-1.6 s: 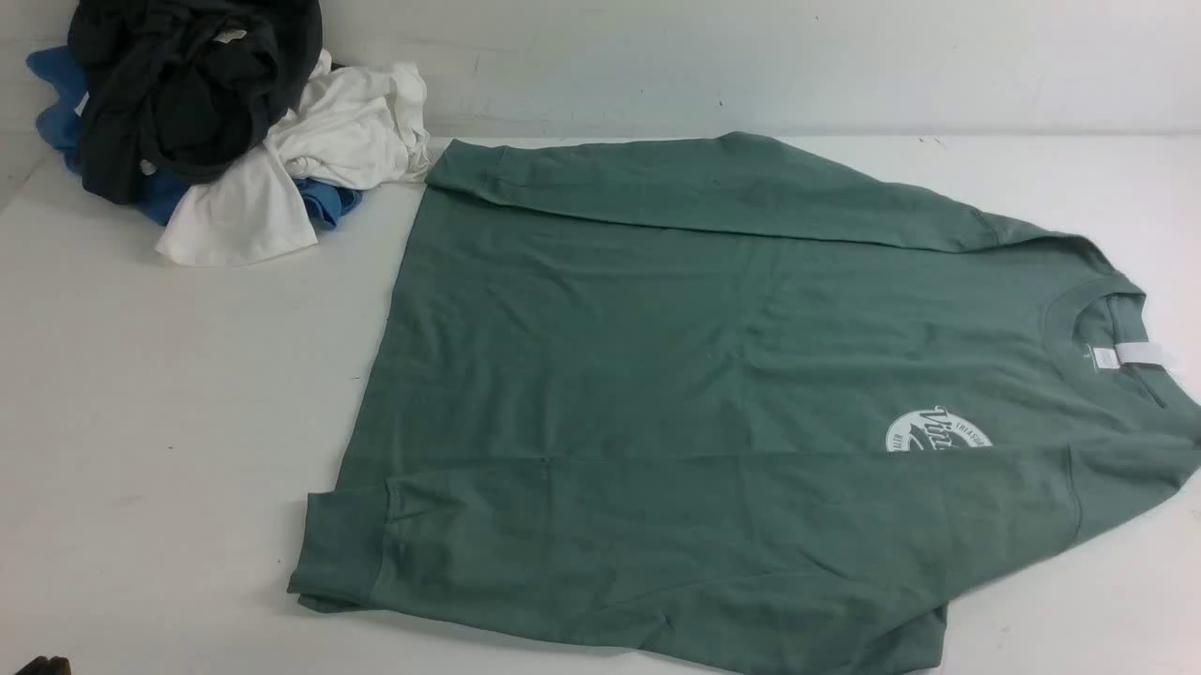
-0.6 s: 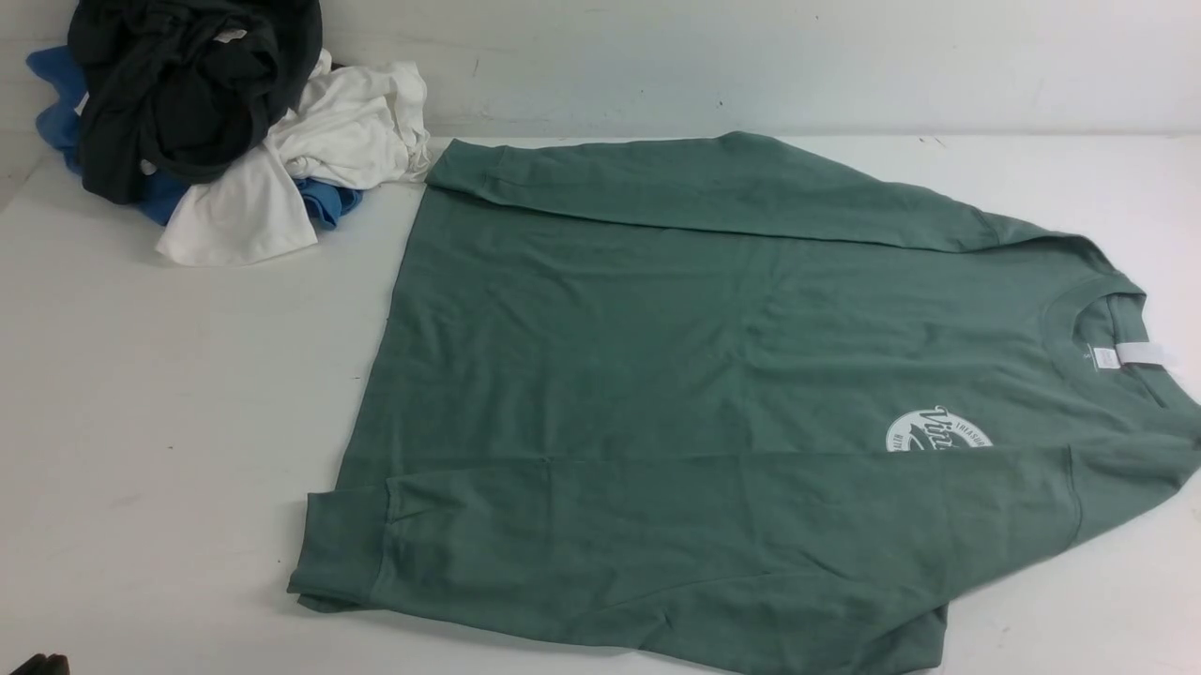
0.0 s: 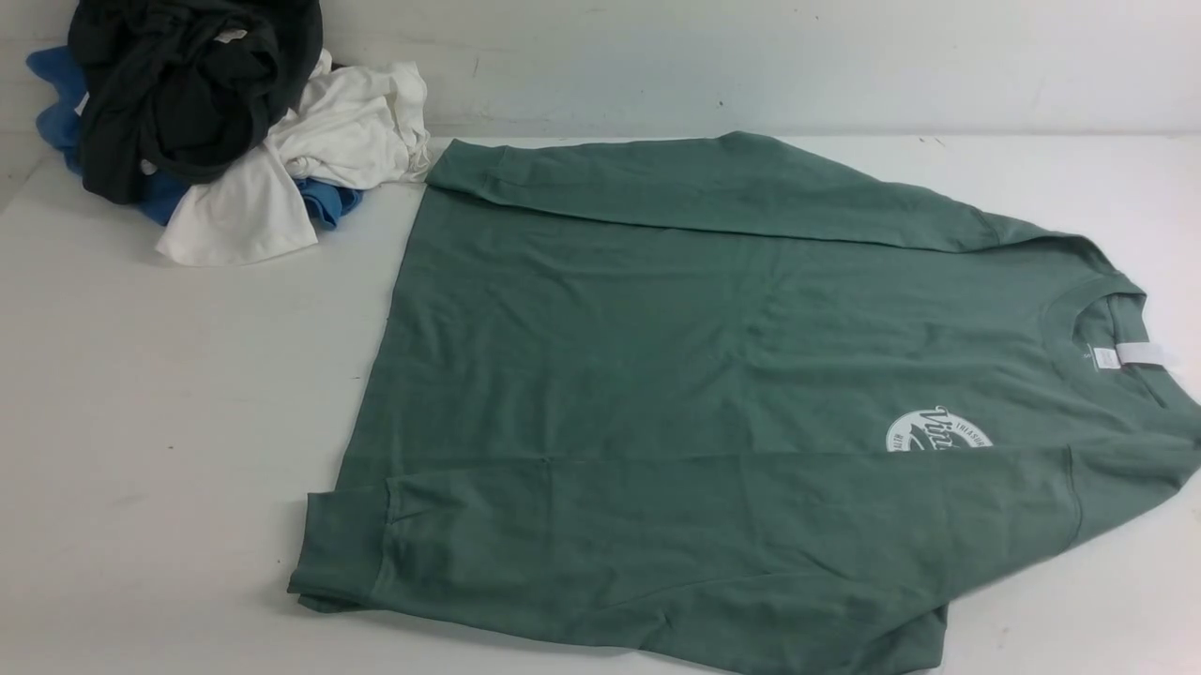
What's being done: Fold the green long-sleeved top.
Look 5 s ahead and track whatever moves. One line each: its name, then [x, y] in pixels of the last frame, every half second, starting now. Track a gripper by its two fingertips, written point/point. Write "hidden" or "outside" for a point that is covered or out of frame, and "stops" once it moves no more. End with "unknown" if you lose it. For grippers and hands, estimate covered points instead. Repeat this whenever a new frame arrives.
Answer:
green long-sleeved top: [728, 390] [728, 390] [728, 390] [728, 390] [727, 388] [722, 387] [711, 383] [699, 370] stops
robot's left gripper: outside outside [145, 281]/[145, 281] [334, 475]/[344, 480] [304, 506]/[355, 517] [317, 503]/[323, 503] [300, 397]/[306, 398] [396, 190]/[401, 192] [389, 234]/[426, 248] [400, 273]/[420, 279] [419, 277]/[434, 281]
robot's right gripper: outside outside outside [935, 497]/[935, 497] [898, 522]/[899, 522] [893, 530]/[894, 529] [897, 537]/[897, 537] [920, 528]/[920, 528] [879, 496]/[879, 495] [852, 552]/[853, 551] [963, 526]/[964, 526]

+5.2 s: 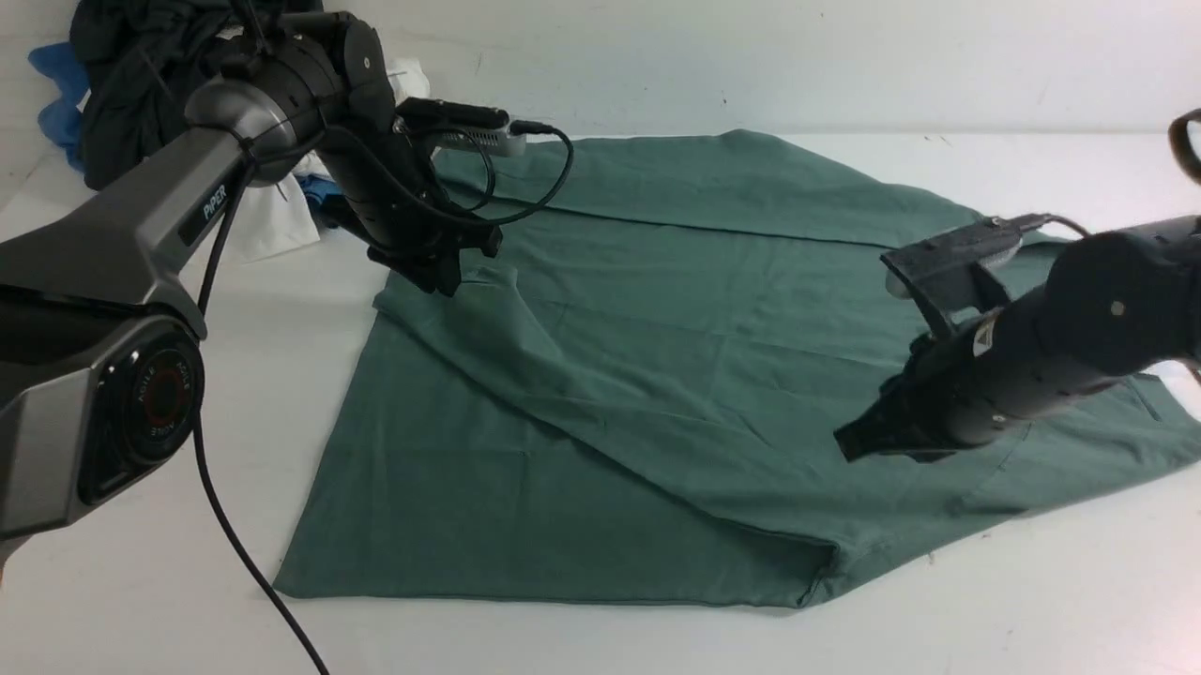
green long-sleeved top: [702, 373] [702, 372] [702, 371] [707, 384] [711, 398] stops
robot's left gripper: [442, 284]/[455, 287] [424, 326]/[437, 329] [418, 228]/[432, 231] [423, 202]/[470, 204] [403, 184]/[452, 180] [440, 200]/[464, 195] [462, 168]/[464, 168] [414, 166]/[455, 164] [416, 175]/[449, 173] [436, 174]/[438, 174] [425, 112]/[427, 112]
robot's right gripper: [889, 443]/[890, 443] [880, 529]/[881, 528] [918, 448]/[918, 448] [802, 547]/[803, 546] [831, 529]/[831, 528] [820, 550]/[820, 549] [823, 549]/[824, 549] [824, 546]/[825, 545] [788, 544]/[789, 544] [783, 549]/[783, 549] [785, 554]/[785, 554]

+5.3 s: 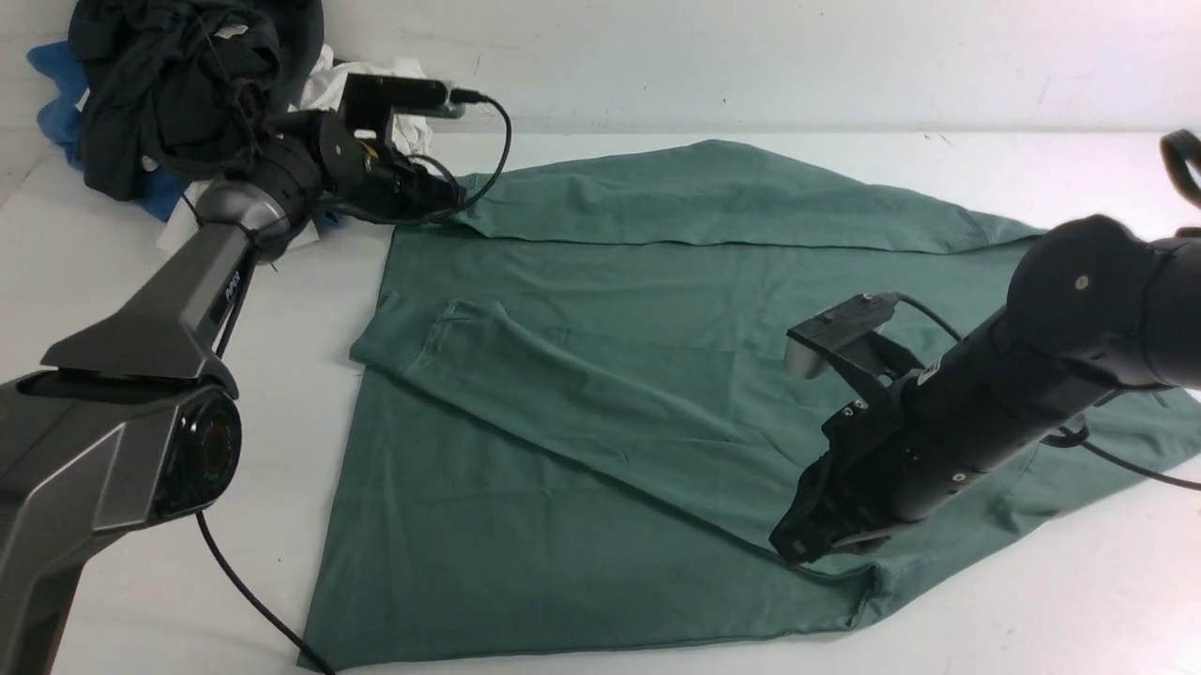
green long-sleeved top: [708, 401] [713, 408] [739, 443] [739, 443] [730, 437] [728, 446] [733, 468] [732, 472] [724, 460] [712, 439] [694, 403]
robot's left gripper: [421, 199]/[436, 201] [405, 144]/[453, 146] [412, 164]/[452, 166] [423, 201]/[443, 202] [409, 99]/[412, 99] [407, 141]/[409, 141] [340, 417]/[343, 417] [331, 432]/[369, 436] [397, 416]/[411, 418] [418, 464]/[418, 464] [423, 307]/[423, 307]
robot's right gripper: [783, 545]/[784, 544] [760, 540]/[760, 539] [810, 581]/[810, 580] [750, 555]/[750, 555] [795, 529]/[795, 529] [900, 455]/[901, 454] [914, 435]/[915, 434] [902, 419]/[903, 419] [867, 458]/[868, 457] [897, 484]/[898, 484] [891, 459]/[892, 459]

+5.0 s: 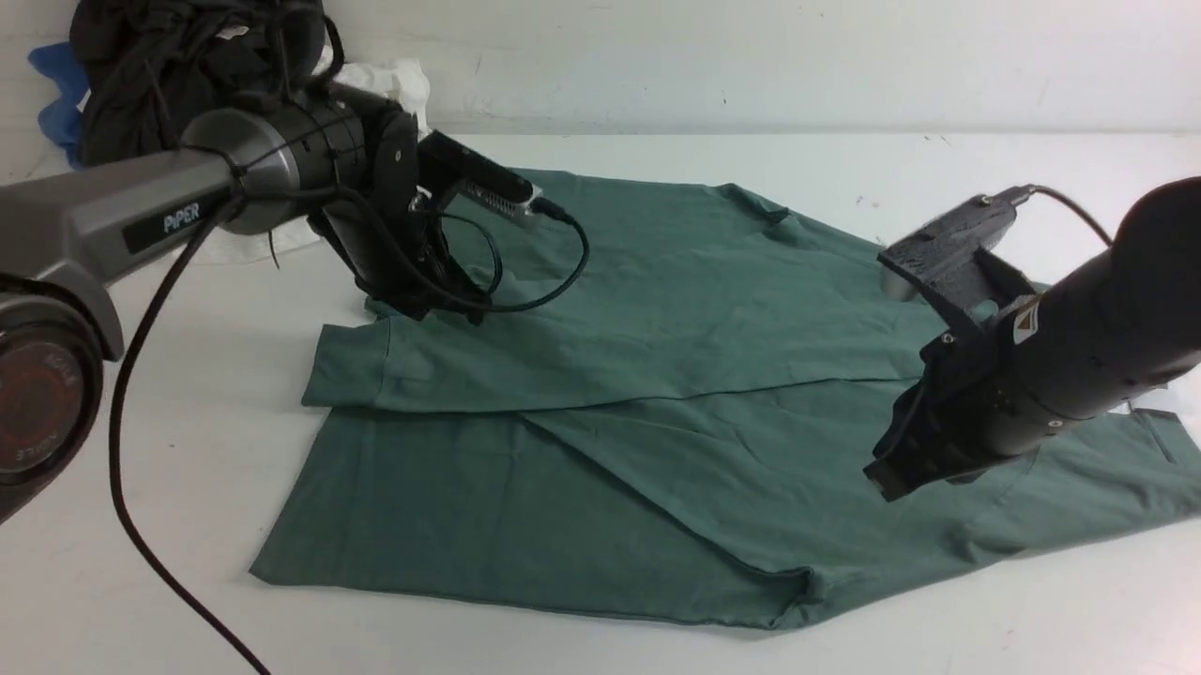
green long-sleeved top: [694, 403] [694, 403] [694, 403] [695, 399] [682, 409] [680, 399] [686, 360] [693, 332] [700, 328] [700, 328] [696, 314]
robot's left gripper: [425, 308]/[425, 308] [368, 468]/[378, 481] [329, 560]/[325, 602] [253, 477]/[253, 479] [222, 453]/[223, 454] [197, 489]/[199, 490] [272, 191]/[274, 191] [390, 229]/[395, 230] [342, 154]/[392, 166] [558, 286]/[559, 286] [565, 293]/[565, 293]
robot's right gripper: [890, 458]/[891, 458] [884, 514]/[885, 513] [851, 525]/[851, 524] [918, 506]/[918, 505] [1011, 670]/[1020, 602] [1022, 605]/[1022, 603] [1076, 325]/[1077, 324] [989, 275]/[998, 265] [982, 182]/[1013, 168] [723, 341]/[723, 341] [742, 157]/[742, 157]

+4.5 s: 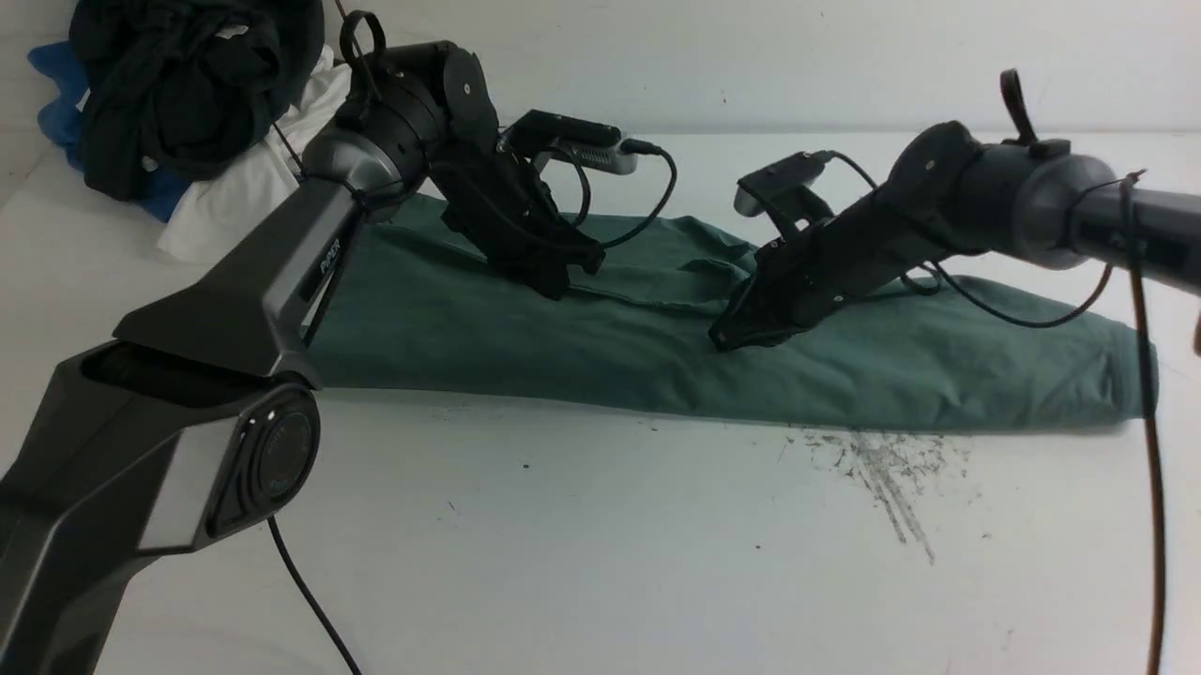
green long-sleeved top: [700, 328] [695, 313] [692, 304] [692, 304] [692, 304] [692, 304] [687, 302] [916, 291] [869, 304] [831, 315] [829, 315]
robot's left gripper: [563, 290]/[563, 290] [564, 294]/[564, 294] [486, 242]/[486, 242] [308, 328]/[308, 328] [307, 368]/[307, 368] [233, 166]/[233, 166] [166, 133]/[166, 133] [181, 605]/[181, 605] [210, 574]/[211, 574] [264, 545]/[264, 545] [632, 304]/[633, 304]
robot's right gripper: [715, 337]/[715, 337] [744, 143]/[744, 143] [841, 278]/[841, 278] [1076, 252]/[1076, 252] [1089, 298]/[1090, 298] [1087, 322]/[1159, 335] [1057, 348]/[1078, 353] outside [716, 258]/[718, 258] [670, 232]/[715, 221] [910, 245]/[916, 245]

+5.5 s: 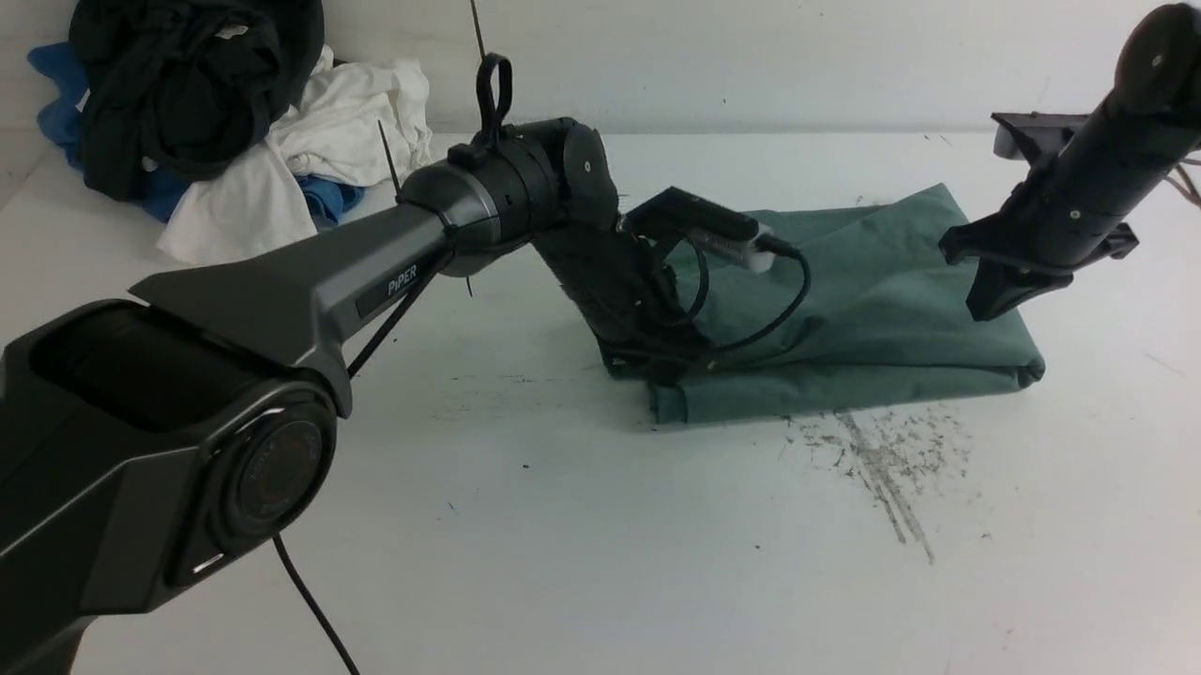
green long-sleeved top: [829, 315] [829, 315] [824, 315] [746, 318] [733, 321] stops
robot's left gripper: [687, 376]/[688, 376] [576, 333]/[576, 333] [343, 301]/[343, 301] [206, 477]/[206, 477] [61, 478]/[61, 478] [102, 497]/[102, 497] [123, 504]/[123, 504] stops
robot's right gripper: [970, 313]/[970, 313] [859, 310]/[859, 310] [724, 329]/[724, 329] [638, 331]/[638, 331] outside [1185, 187]/[1185, 187] [1154, 501]/[1154, 501] [1109, 658]/[1109, 658] outside outside outside

